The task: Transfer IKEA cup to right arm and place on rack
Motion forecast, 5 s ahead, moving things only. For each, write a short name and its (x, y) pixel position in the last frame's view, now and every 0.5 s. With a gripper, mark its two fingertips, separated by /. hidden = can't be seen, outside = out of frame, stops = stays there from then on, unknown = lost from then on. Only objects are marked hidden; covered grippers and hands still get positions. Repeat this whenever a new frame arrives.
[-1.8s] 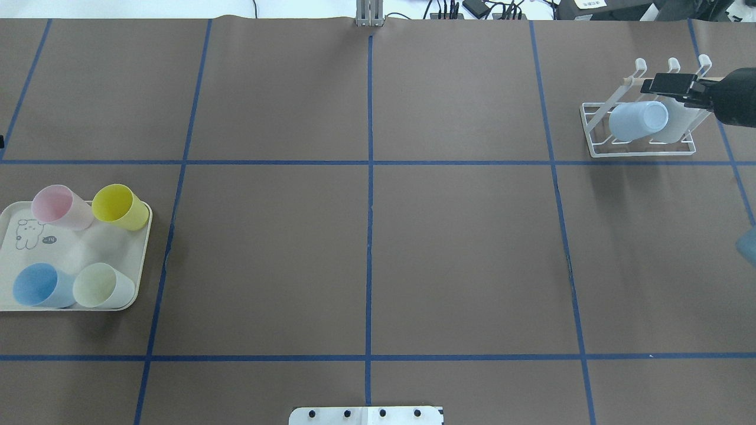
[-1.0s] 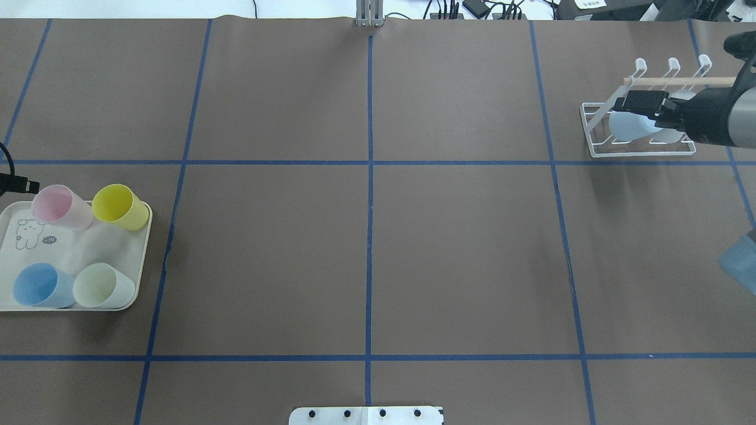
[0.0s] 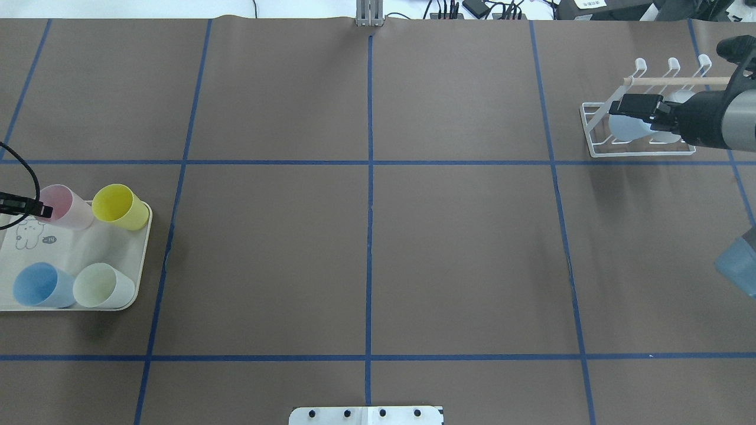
pink cup: (64, 207) (55, 210) (40, 187) (104, 139) (167, 91) (247, 71) (305, 85) (331, 89) (347, 100) stops
robot's left gripper: (35, 207)/(57, 210) (44, 208)/(45, 208) (24, 185)/(26, 185) (8, 135)/(10, 135) (122, 95)/(123, 94) (252, 93)/(253, 92) (298, 108)/(297, 106) (318, 116)/(317, 114) (334, 126)/(334, 124) (337, 131)/(337, 129) (335, 131)/(335, 129)
robot's right gripper: (613, 108)/(652, 122) (611, 105)/(650, 120) (607, 102)/(646, 116) (560, 96)/(595, 117) (456, 101)/(481, 139) (387, 99)/(405, 153) (364, 80)/(371, 150) (362, 70)/(363, 145) (359, 65)/(358, 140) stops

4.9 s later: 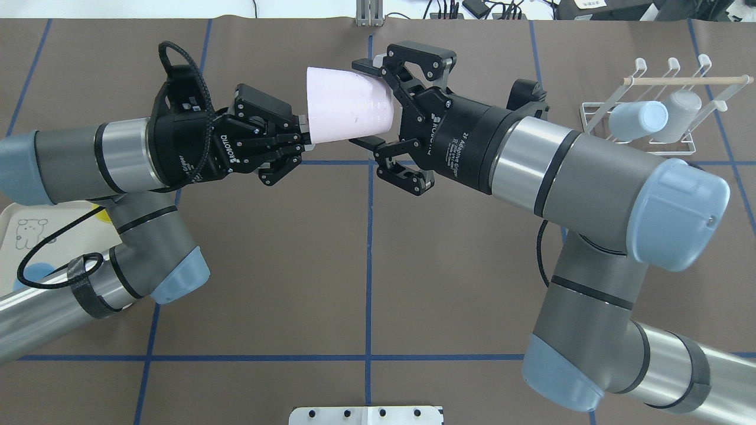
pink cup: (348, 104) (348, 105) (444, 92) (569, 95) (674, 101) (728, 106) (742, 110) (739, 104) (730, 111) (712, 124) (712, 124)
robot's left gripper: (336, 131)/(335, 129) (336, 139)/(333, 121) (325, 147)/(315, 95) (314, 143)/(305, 94) (313, 144)/(305, 97) (310, 146)/(302, 99) (307, 146)/(299, 99) (306, 145)/(298, 98) (306, 144)/(297, 97) (279, 131)/(271, 87) (149, 119)/(154, 104)
robot's right gripper: (359, 64)/(357, 137) (355, 71)/(353, 126) (417, 59)/(423, 108) (566, 62)/(583, 93) (675, 70)/(703, 85) (733, 84)/outside (738, 87)/outside (731, 81)/outside (728, 84)/outside (723, 82)/outside (688, 69)/(728, 82)

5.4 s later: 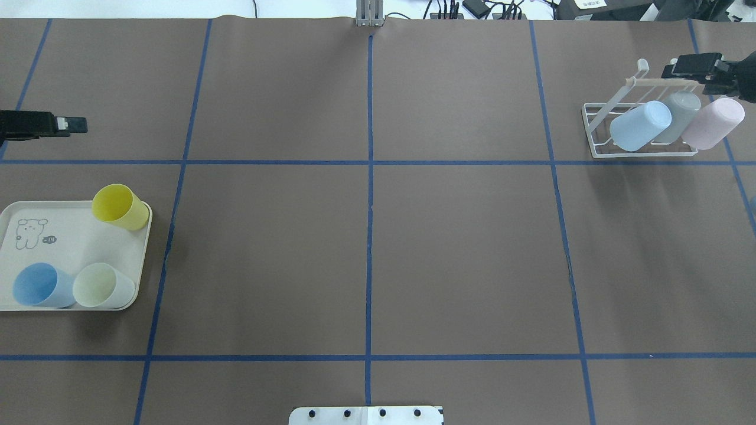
blue cup: (45, 286) (45, 286) (45, 286) (45, 286) (45, 286) (43, 285) (31, 282) (31, 222) (93, 129) (221, 73) (285, 53)
robot's left gripper: (70, 128)/(86, 125) (0, 156)/(29, 158) outside outside/(20, 252) (5, 275)/(44, 272) (24, 279)/(40, 277) (14, 281)/(15, 281) outside/(1, 226) (63, 138)/(64, 138) (201, 81)/(202, 80) (274, 70)/(274, 69)
robot's right gripper: (667, 72)/(706, 86) (656, 75)/(694, 88) (644, 81)/(682, 94) (637, 85)/(676, 96) (636, 85)/(674, 97) (635, 86)/(673, 98) (633, 84)/(672, 96) (626, 76)/(664, 90) (572, 63)/(605, 88) (503, 51)/(529, 93) (442, 36)/(460, 99)

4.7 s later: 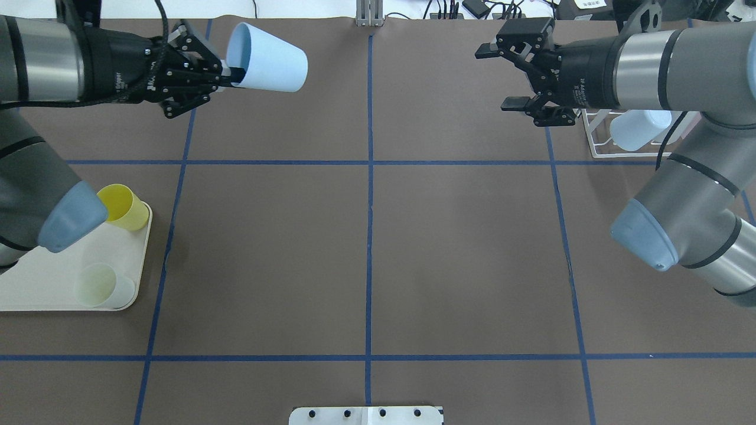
blue cup: (266, 59) (294, 50) (320, 47) (335, 48) (347, 48) (356, 48) (352, 48) (349, 47) (376, 45) (441, 41) (532, 32)
robot's left gripper: (243, 77)/(243, 76) (277, 72)/(277, 71) (301, 74)/(300, 72) (327, 80)/(326, 79) (335, 79)/(335, 77) (337, 78)/(337, 77) (338, 83)/(337, 70) (331, 104)/(325, 44) (315, 86)/(306, 19) (271, 62)/outside (240, 66)/(235, 9)
robot's right gripper: (482, 53)/(506, 100) (421, 20)/(435, 92) (372, 1)/(380, 84) (365, 1)/(373, 85) (365, 2)/(372, 85) (364, 3)/(370, 81) (360, 12)/(363, 74) (359, 14)/(362, 74) (366, 14)/(370, 73) (427, 7)/(433, 59) (527, 0)/(551, 30)

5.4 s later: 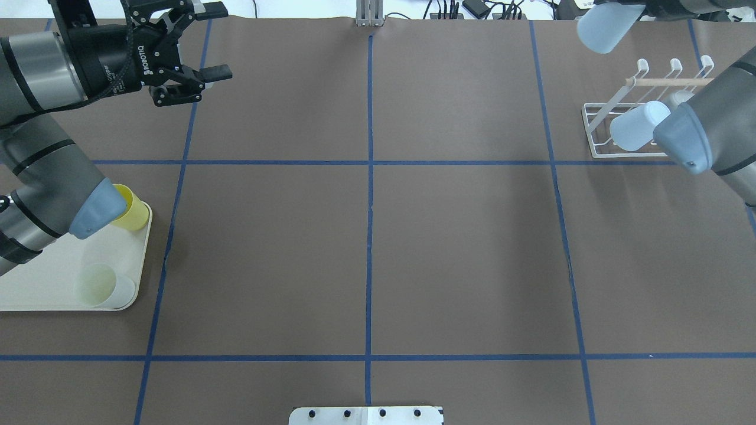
blue cup: (611, 24) (646, 30) (669, 44) (666, 48) (662, 51) (655, 57) (642, 69) (632, 79) stops
robot's left gripper: (230, 67)/(224, 10) (226, 65)/(219, 8) (225, 64)/(218, 7) (225, 63)/(218, 6) (225, 62)/(217, 4) (223, 64)/(215, 6) (211, 75)/(206, 24) (123, 117)/(134, 96) (40, 175)/(75, 172) (54, 244)/(92, 241) (61, 276)/(100, 272)
robot's right gripper: outside/(628, 10) (648, 13)/(684, 16) (657, 26)/(692, 29) (654, 29)/(689, 32) (647, 34)/(681, 37) (642, 39)/(677, 42) (632, 44)/(676, 49) (618, 36)/(661, 42) (615, 25)/(659, 36) stops

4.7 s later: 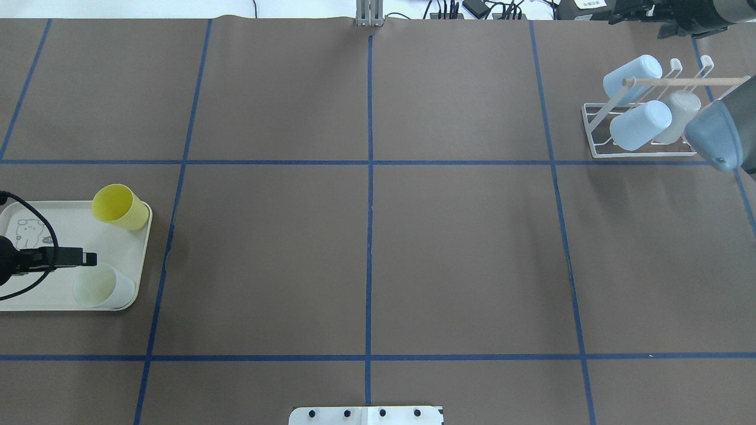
cream white cup: (104, 286) (104, 286) (104, 286) (101, 287) (77, 269) (82, 234) (125, 191) (193, 134) (251, 48) (264, 25) (269, 27)
robot's left gripper: (59, 260)/(97, 256) (64, 280)/(101, 276) (73, 286)/(102, 284) (86, 287)/(93, 286) (69, 276)/(70, 275) (50, 236)/(51, 236) (106, 198)/(106, 197) (195, 131)/(196, 130) (253, 62)/(253, 61) (262, 51)/(262, 49) (280, 60)/(279, 58)
robot's right gripper: (613, 19)/(659, 32) (609, 23)/(655, 36) (607, 25)/(652, 37) (607, 24)/(652, 37) (606, 23)/(651, 36) (606, 21)/(651, 34) (588, 22)/(633, 40) (525, 47)/(564, 77) (436, 54)/(469, 109) (359, 51)/(383, 121) (343, 35)/(363, 110)

